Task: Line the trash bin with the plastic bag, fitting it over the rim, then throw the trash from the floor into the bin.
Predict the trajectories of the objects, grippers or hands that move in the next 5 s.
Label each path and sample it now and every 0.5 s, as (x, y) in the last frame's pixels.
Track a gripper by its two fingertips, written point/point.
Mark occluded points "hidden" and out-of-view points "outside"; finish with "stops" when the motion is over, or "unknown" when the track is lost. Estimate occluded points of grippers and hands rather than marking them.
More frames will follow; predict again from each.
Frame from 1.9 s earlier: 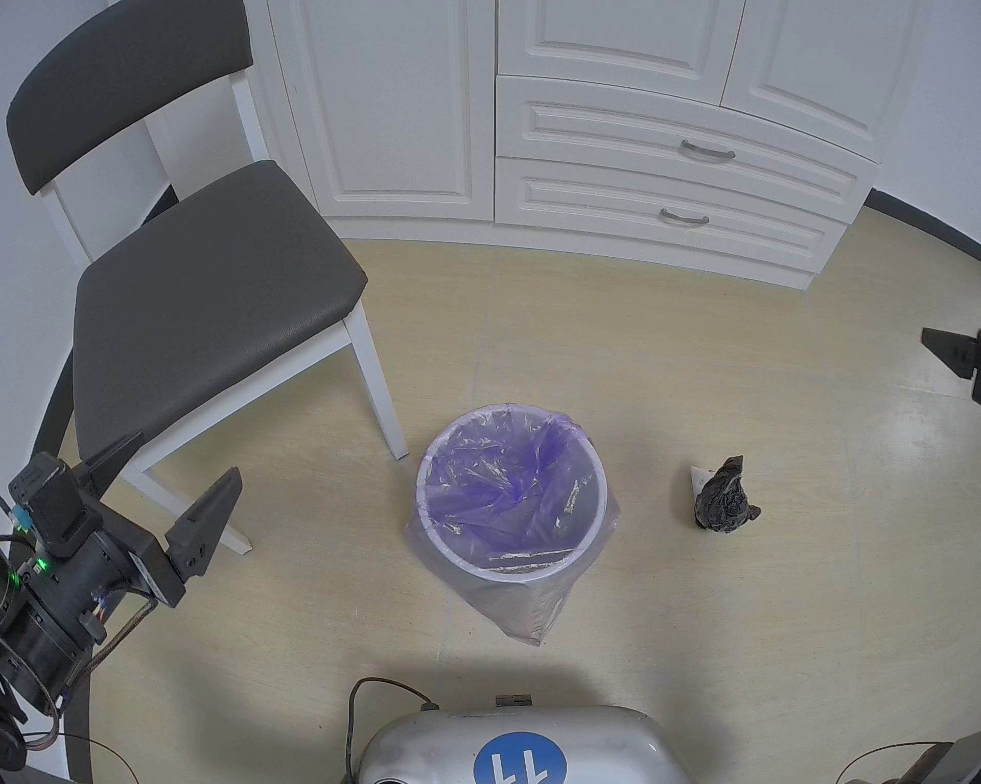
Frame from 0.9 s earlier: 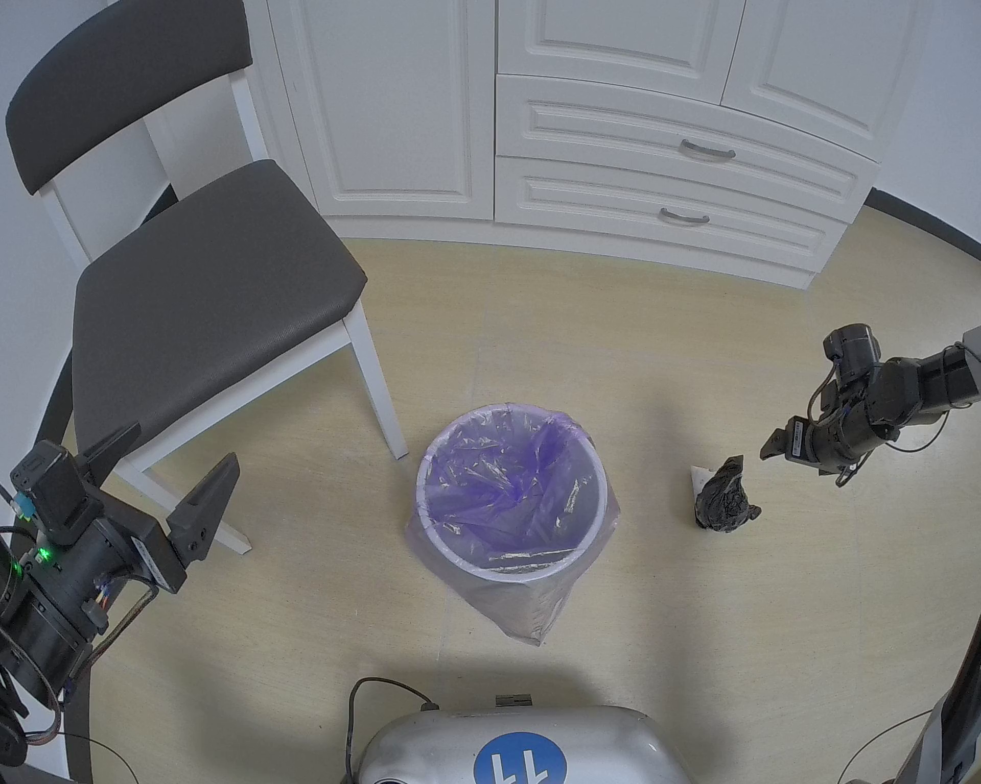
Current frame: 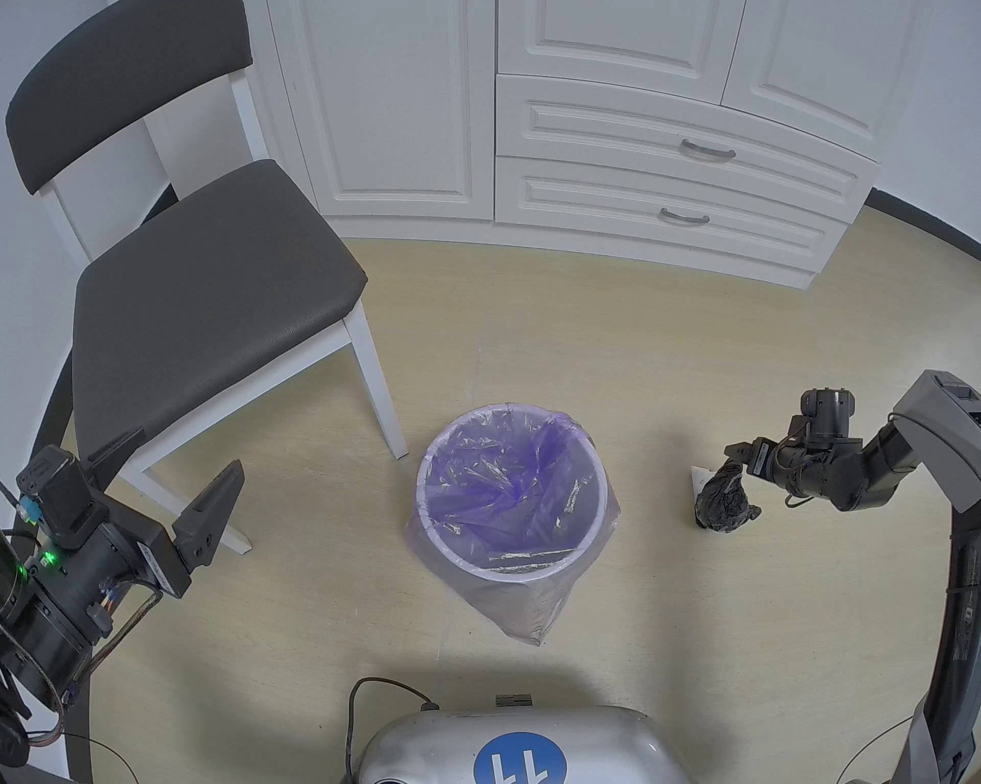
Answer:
crumpled black plastic bag: (725, 499) (725, 499) (725, 499) (725, 500) (722, 505) (716, 511) (721, 505) (730, 497) (754, 479) (763, 473) (762, 477)
white printed paper napkin: (710, 488) (710, 488) (710, 488) (710, 488) (705, 488) (697, 488) (701, 483) (707, 476) (721, 461) (718, 455) (697, 456)
robot's left gripper: (142, 435)/(236, 468) (141, 435)/(235, 468) (140, 434)/(234, 467) (141, 436)/(235, 469) (143, 441)/(238, 479) (141, 439)/(236, 478) (141, 440)/(236, 480) (144, 443)/(239, 484) stops
robot's right gripper: (731, 452)/(776, 470) (714, 458)/(757, 476) (705, 466)/(748, 484) (702, 475)/(745, 492) (699, 486)/(742, 502) (713, 496)/(727, 501) (716, 503)/(719, 504) (724, 482)/(728, 481) (749, 473)/(753, 471) (749, 467)/(753, 463) (748, 450)/(753, 445)

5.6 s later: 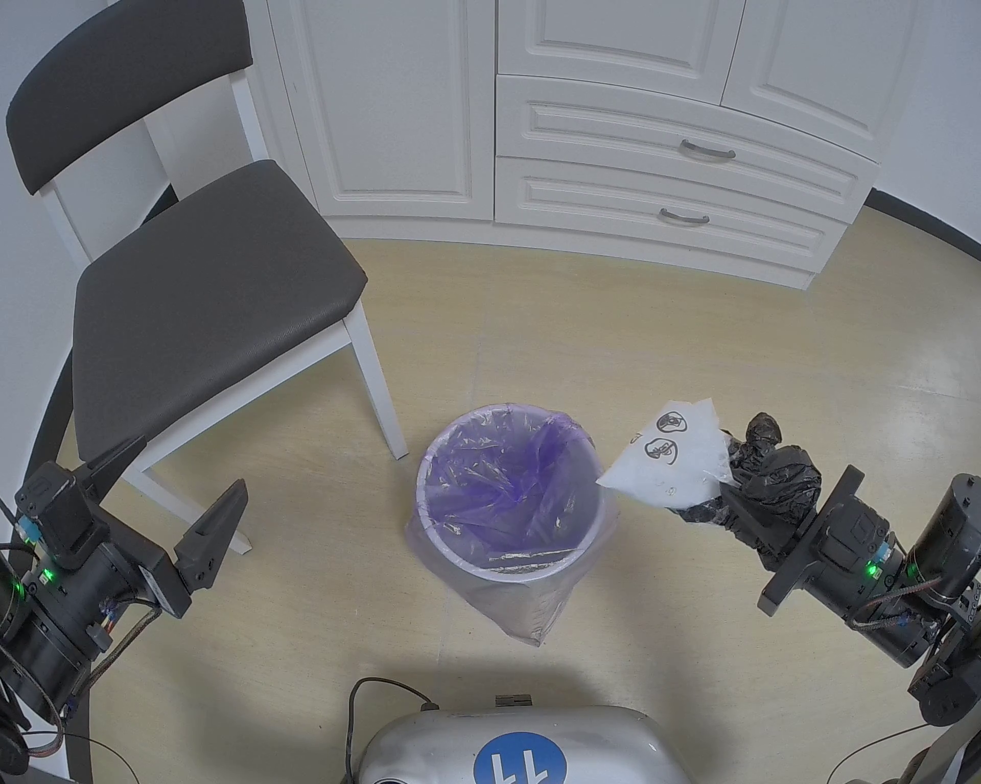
crumpled black plastic bag: (760, 482) (708, 492) (658, 476) (593, 410) (552, 401) (536, 446) (520, 492) (517, 502) (515, 518) (501, 524) (495, 527)
white printed paper napkin: (671, 458) (616, 459) (579, 434) (563, 344) (542, 356) (528, 406) (515, 456) (517, 467) (518, 482) (514, 493) (512, 498)
robot's left gripper: (143, 442)/(240, 487) (140, 439)/(237, 484) (138, 437)/(234, 482) (137, 436)/(233, 481) (135, 434)/(231, 479) (133, 432)/(229, 477) (132, 431)/(229, 478) (131, 430)/(228, 477) (130, 430)/(227, 476) (127, 426)/(223, 472) (115, 422)/(211, 462)
robot's right gripper: (727, 484)/(732, 477) (676, 449)/(682, 443) (640, 458)/(647, 456) (597, 359)/(604, 364) (570, 365)/(575, 371) (547, 419)/(551, 424) (531, 465)/(535, 470) (528, 478)/(532, 482) (527, 494)/(532, 500) (511, 456)/(562, 511) (522, 419)/(585, 471)

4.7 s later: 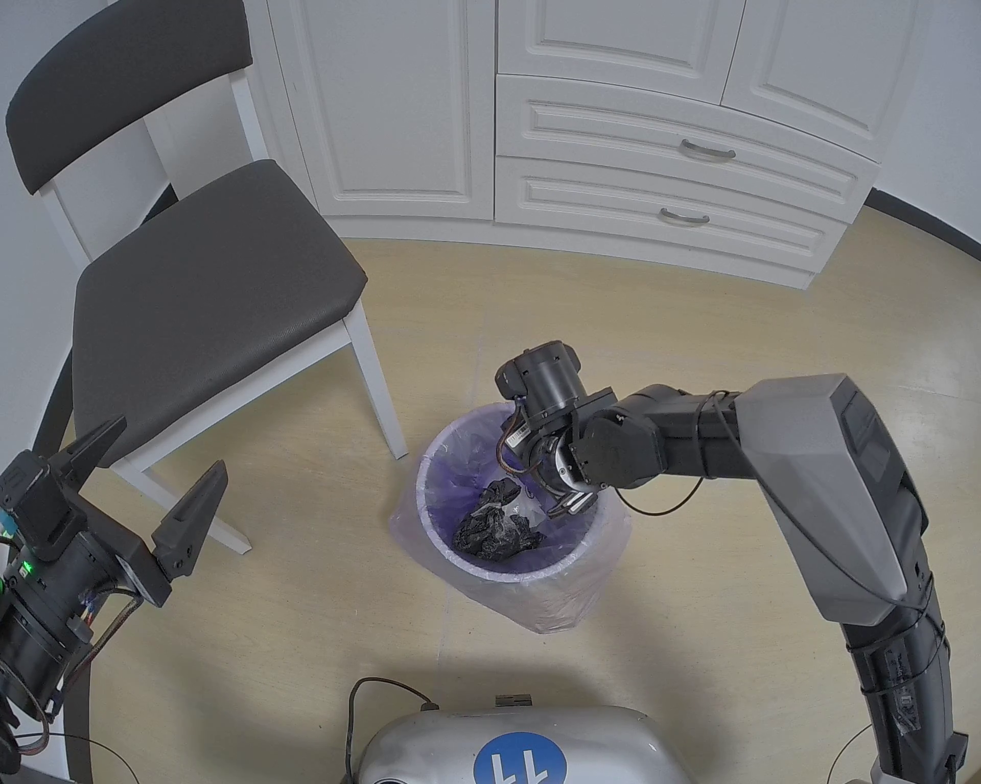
robot's left gripper: (124, 424)/(220, 468) (99, 423)/(194, 455) (95, 432)/(189, 460) (102, 447)/(191, 465) (119, 420)/(205, 421) (108, 377)/(196, 368) (61, 360)/(144, 342) (22, 361)/(99, 340) outside/(32, 325) outside outside
robot's right gripper: (513, 435)/(565, 492) (541, 434)/(616, 475) (600, 419)/(680, 424) (734, 446)/(798, 412) (786, 438)/(850, 404) (830, 423)/(896, 403) (894, 428)/(958, 418) (931, 516)/outside outside outside outside

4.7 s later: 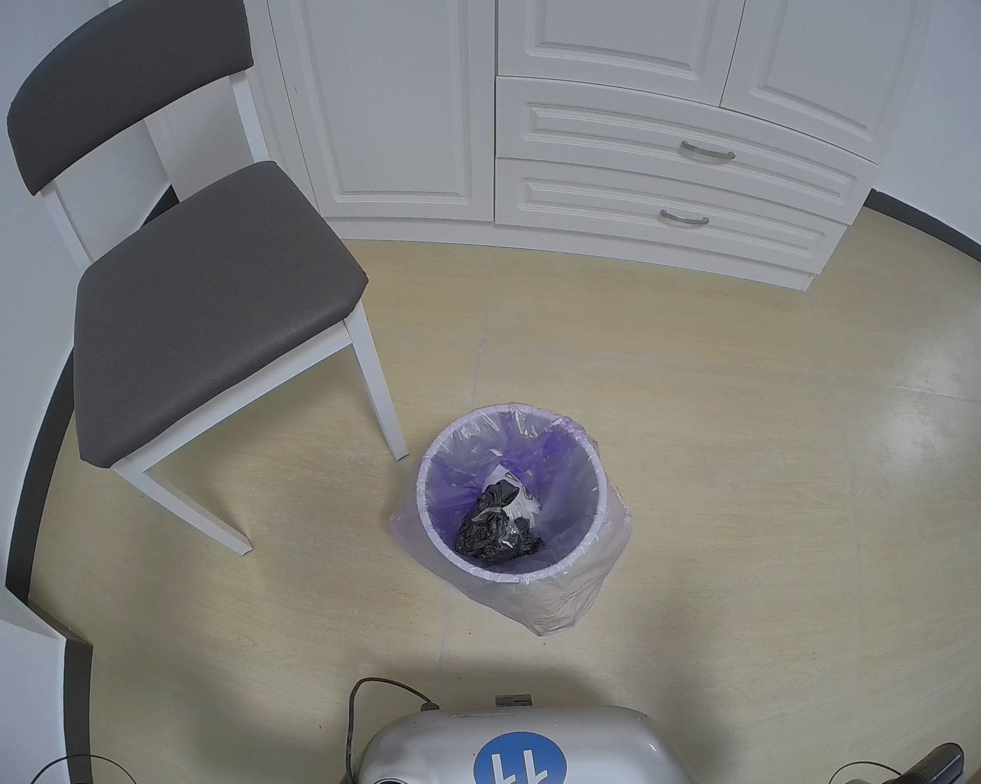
robot's left gripper: outside outside outside outside outside/(43, 638) (28, 649)/(93, 676) (44, 656)/(114, 694) stops
robot's right gripper: outside outside outside outside outside outside outside (945, 636)/outside (931, 649)/outside (925, 654)/(980, 613) (937, 642)/outside

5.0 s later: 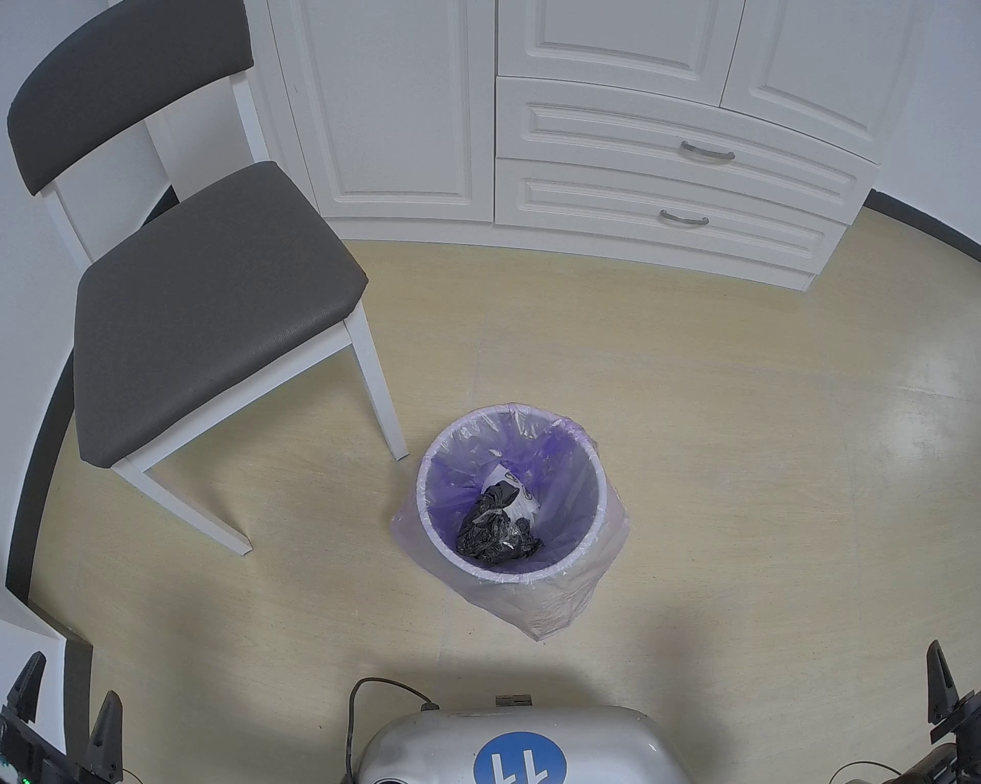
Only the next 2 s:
robot's right gripper: (936, 643)/outside (914, 668)/(964, 626) stops

